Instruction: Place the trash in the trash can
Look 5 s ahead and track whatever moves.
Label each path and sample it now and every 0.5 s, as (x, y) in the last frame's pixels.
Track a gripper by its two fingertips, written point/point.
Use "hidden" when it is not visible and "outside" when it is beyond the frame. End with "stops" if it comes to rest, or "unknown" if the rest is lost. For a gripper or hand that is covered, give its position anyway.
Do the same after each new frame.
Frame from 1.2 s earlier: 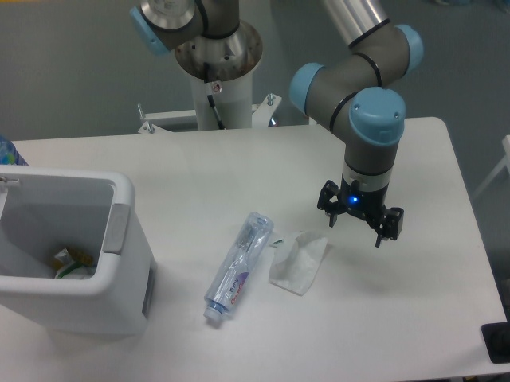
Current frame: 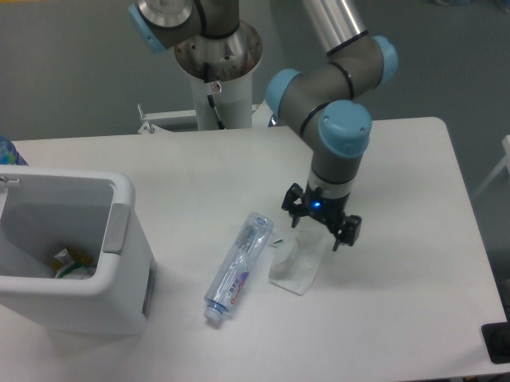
white plastic wrapper: (298, 262) (297, 263) (302, 270) (301, 280) (289, 287) (221, 277) (153, 266) (85, 255) stops
gripper: (335, 247)/(298, 227) (303, 259)/(281, 243) (291, 258)/(291, 258) (293, 266)/(293, 266) (272, 266)/(272, 266) (191, 233)/(191, 233) (76, 197)/(75, 195) (70, 205)/(27, 166) (221, 256)/(163, 230) (283, 306)/(232, 293) (255, 313)/(210, 300)

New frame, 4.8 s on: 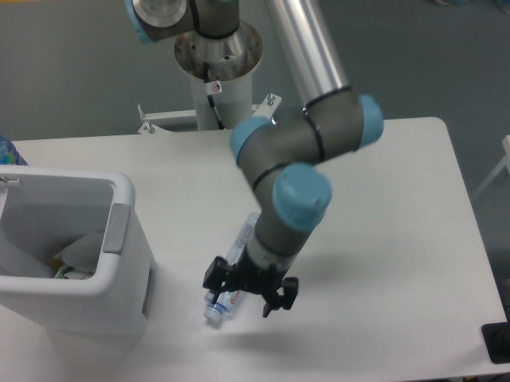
clear plastic bottle: (239, 266) (239, 266) (239, 267) (243, 269) (254, 279) (241, 275) (198, 253) (101, 212) (81, 221) (82, 245) (83, 263)
gripper: (267, 312)/(220, 300) (244, 307)/(202, 294) (240, 305)/(201, 293) (228, 305)/(215, 301) (251, 308)/(237, 304) (257, 304)/(241, 299) (187, 256)/(167, 244) (80, 194)/(61, 176) outside (31, 213)/outside (156, 239)/(99, 190)

